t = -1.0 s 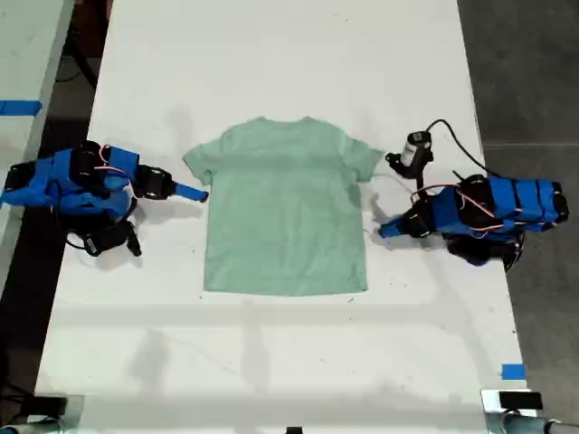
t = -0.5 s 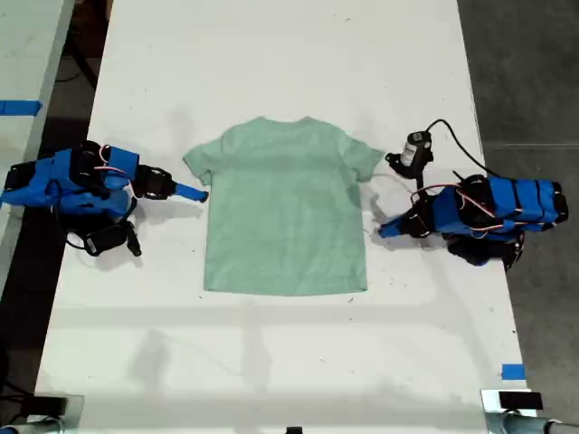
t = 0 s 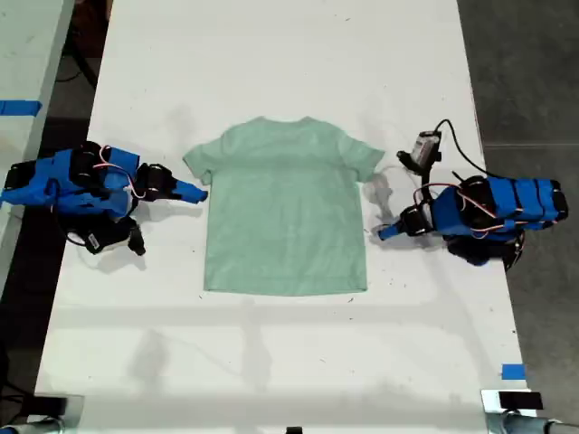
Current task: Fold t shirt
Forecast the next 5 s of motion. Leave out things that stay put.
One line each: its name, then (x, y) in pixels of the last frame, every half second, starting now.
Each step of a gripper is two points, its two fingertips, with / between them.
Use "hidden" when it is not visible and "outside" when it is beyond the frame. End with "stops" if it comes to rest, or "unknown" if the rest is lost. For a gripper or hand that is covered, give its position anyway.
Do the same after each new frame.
robot's left gripper: (203, 201)/(205, 200) (203, 198)/(207, 196) (203, 193)/(203, 193) (202, 194)/(202, 194) (202, 195)/(202, 195) (202, 195)/(202, 195) (202, 195)/(202, 195) (202, 195)/(202, 195) (202, 195)/(202, 195) (201, 174)/(201, 174) (202, 181)/(202, 181)
robot's right gripper: (386, 235)/(384, 236) (383, 233)/(382, 233) (393, 201)/(382, 200) (391, 149)/(375, 145) (388, 153)/(381, 152) (368, 128)/(366, 128) (311, 147)/(309, 147) (314, 139)/(297, 140) (377, 204)/(375, 204) (388, 223)/(387, 223) (388, 223)/(387, 223)

